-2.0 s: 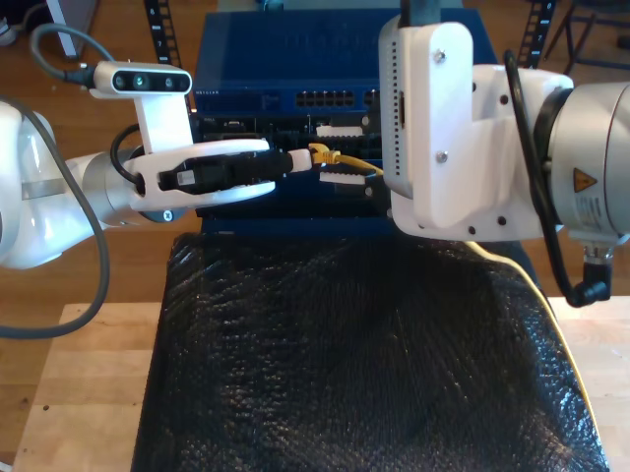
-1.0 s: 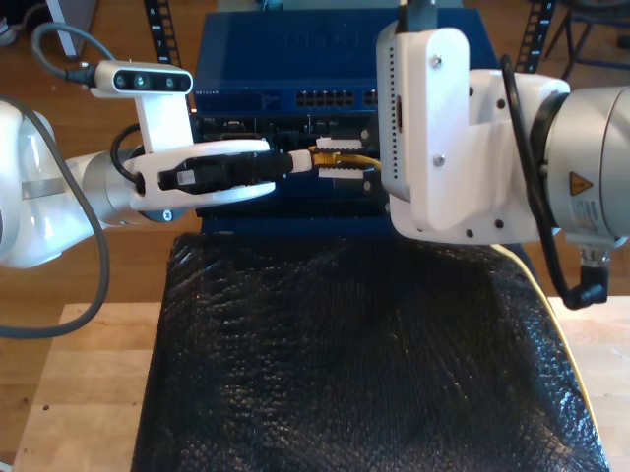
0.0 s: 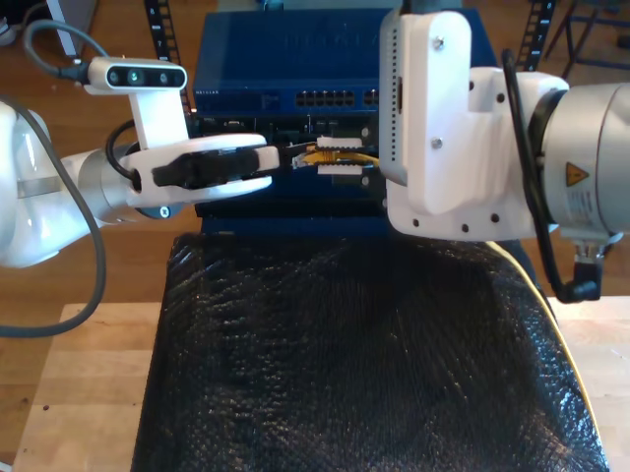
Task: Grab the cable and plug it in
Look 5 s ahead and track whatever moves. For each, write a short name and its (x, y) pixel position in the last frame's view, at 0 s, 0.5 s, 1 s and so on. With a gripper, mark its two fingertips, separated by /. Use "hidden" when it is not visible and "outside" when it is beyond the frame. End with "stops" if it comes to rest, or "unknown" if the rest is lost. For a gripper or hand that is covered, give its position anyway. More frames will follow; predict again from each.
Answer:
yellow ethernet cable: (499, 251) (520, 251) (540, 251) (551, 248) (548, 243) (544, 253) (541, 272) (541, 279) (540, 286) stops
robot's left gripper: (318, 161)/(273, 164) (265, 129)/(226, 135) (197, 160)/(178, 172) (144, 208)/(137, 228) (56, 259)/(48, 299) outside outside outside outside outside outside
robot's right gripper: (334, 163)/(334, 150) (350, 151)/(350, 138) (405, 150)/(406, 139) (451, 160)/(453, 150) (452, 180)/(454, 171) (454, 190)/(455, 182) (453, 220)/(454, 212) (453, 232)/(454, 224) (454, 241)/(455, 233) (454, 242)/(455, 234) (459, 236)/(460, 228)

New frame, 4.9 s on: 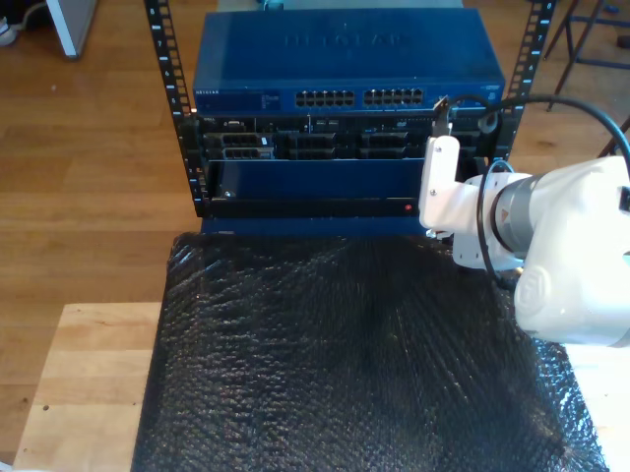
yellow ethernet cable: (541, 290) (542, 285) (535, 271) (530, 267) (529, 276) (527, 282) (528, 289) (530, 283) (532, 277) (536, 263) (532, 250)
robot's right gripper: (458, 235)/(459, 228) (462, 216)/(463, 208) (452, 188)/(453, 180) (445, 170)/(447, 162) (448, 178)/(449, 171) (448, 192)/(448, 185) (444, 215)/(444, 207) (442, 206)/(442, 198) (442, 156)/(443, 149) (442, 126)/(444, 119) (418, 108)/(419, 101)

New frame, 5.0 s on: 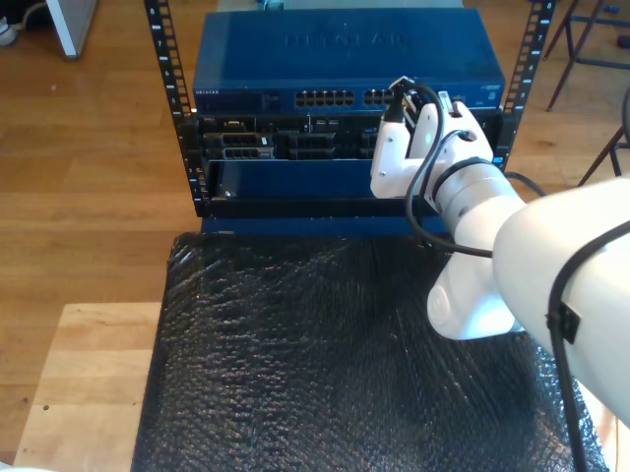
robot's right gripper: (418, 108)/(419, 101) (437, 108)/(439, 102) (428, 109)/(429, 103) (436, 101)/(438, 96) (443, 107)/(445, 102) (443, 112)/(445, 106) (436, 110)/(438, 105) stops

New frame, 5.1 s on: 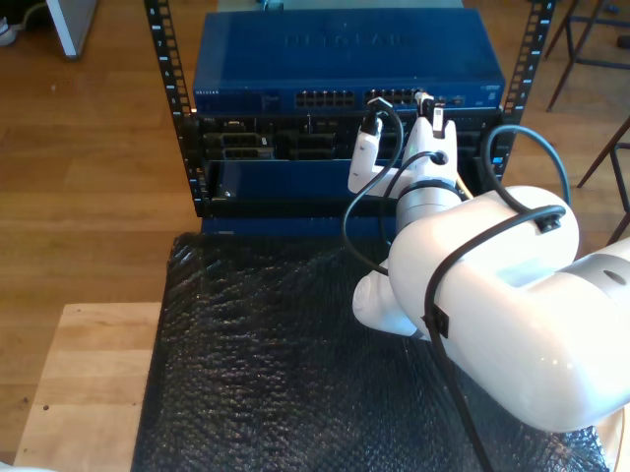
robot's right gripper: (430, 112)/(432, 107) (427, 112)/(429, 106) (428, 109)/(430, 104) (429, 111)/(430, 106) (428, 108)/(430, 103) (423, 107)/(425, 102) (424, 107)/(426, 102) (425, 114)/(429, 100) (430, 119)/(434, 104) (441, 127)/(445, 108) (446, 154)/(452, 125)

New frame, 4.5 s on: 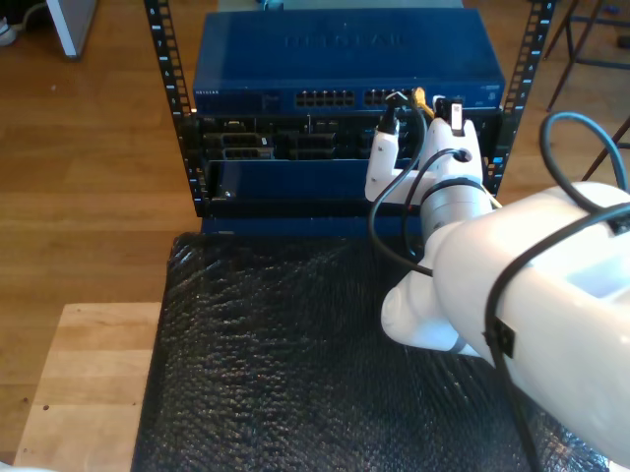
robot's right gripper: (441, 127)/(445, 108) (446, 154)/(452, 125) (448, 178)/(458, 132) (467, 180)/(483, 118) (552, 191)/(566, 127) outside outside outside outside outside outside

